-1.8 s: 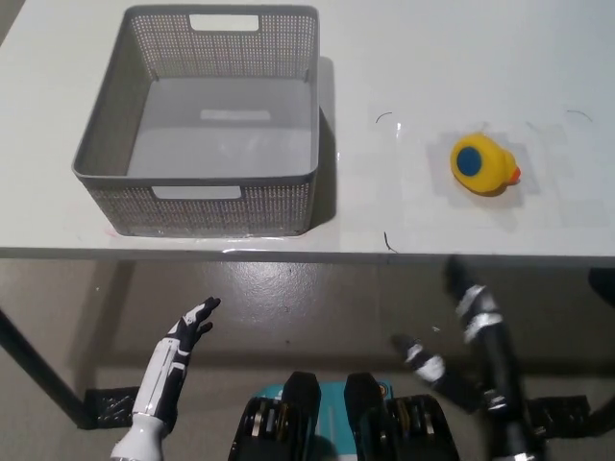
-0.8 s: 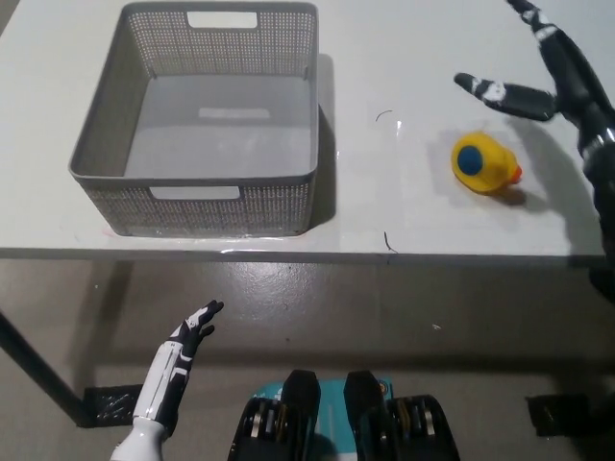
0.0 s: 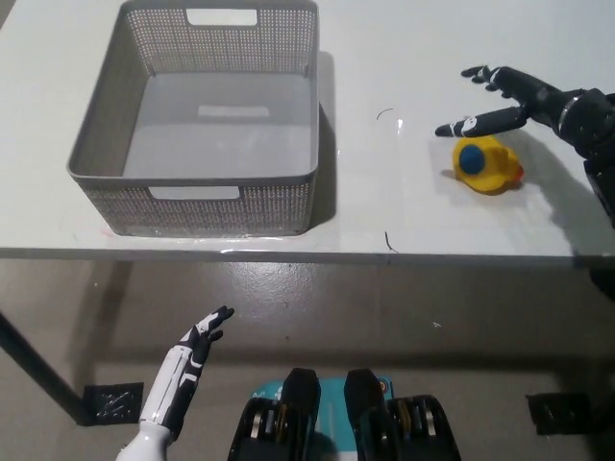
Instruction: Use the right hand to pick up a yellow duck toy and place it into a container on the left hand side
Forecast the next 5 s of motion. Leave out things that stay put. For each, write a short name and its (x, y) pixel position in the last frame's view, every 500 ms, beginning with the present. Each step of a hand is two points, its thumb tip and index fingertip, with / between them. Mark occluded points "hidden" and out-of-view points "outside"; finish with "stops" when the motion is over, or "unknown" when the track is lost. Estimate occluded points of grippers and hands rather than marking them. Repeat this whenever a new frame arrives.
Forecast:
yellow duck toy: (485, 163) (485, 163) (485, 163) (485, 163) (485, 163) (485, 163) (485, 163) (485, 163) (485, 163) (487, 158) (495, 136)
left robot hand: (221, 332)/(233, 310) (221, 332)/(233, 309) (220, 331)/(232, 308) (221, 331)/(232, 308) (222, 328)/(234, 307) (223, 327)/(236, 306) (217, 332)/(237, 303) (217, 330)/(238, 298) (218, 324)/(240, 291) (219, 325)/(240, 292) (220, 332)/(241, 300)
right robot hand: (436, 132)/(462, 74) (441, 145)/(462, 90) (467, 139)/(488, 85) (480, 143)/(503, 92) (483, 148)/(503, 98) (480, 156)/(498, 108) (472, 170)/(491, 122) (465, 190)/(489, 134) (458, 190)/(482, 135) (471, 174)/(492, 131) (478, 155)/(502, 112)

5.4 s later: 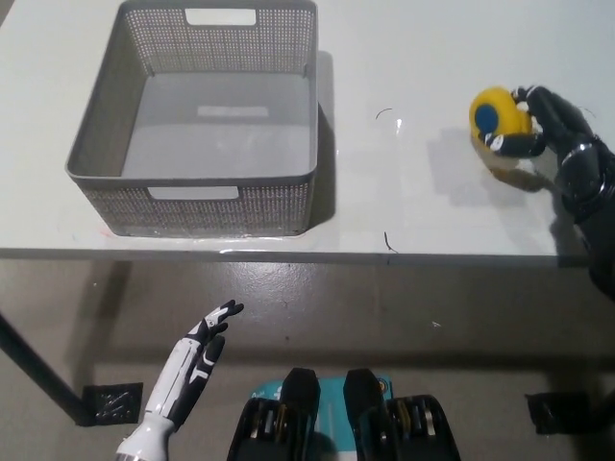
yellow duck toy: (501, 118) (458, 37) (313, 41) (199, 71) (177, 124) (165, 156) (160, 155) (158, 157) (162, 159) stops
left robot hand: (221, 337)/(242, 306) (219, 353)/(239, 321) (221, 363)/(241, 330) (228, 366)/(249, 333) (242, 370)/(262, 335) (251, 375)/(270, 339) (253, 378)/(271, 344) (235, 368)/(253, 337) (211, 350)/(229, 323) (199, 337)/(216, 314) (197, 333)/(215, 311)
right robot hand: (483, 139)/(509, 97) (439, 63)/(472, 12) (298, 68)/(326, 14) (177, 88)/(206, 30) (163, 86)/(198, 14) (223, 43)/(275, 0) (339, 73)/(395, 19) (390, 268)/(433, 176) (399, 392)/(439, 317) (402, 389)/(440, 318) (399, 383)/(437, 311)

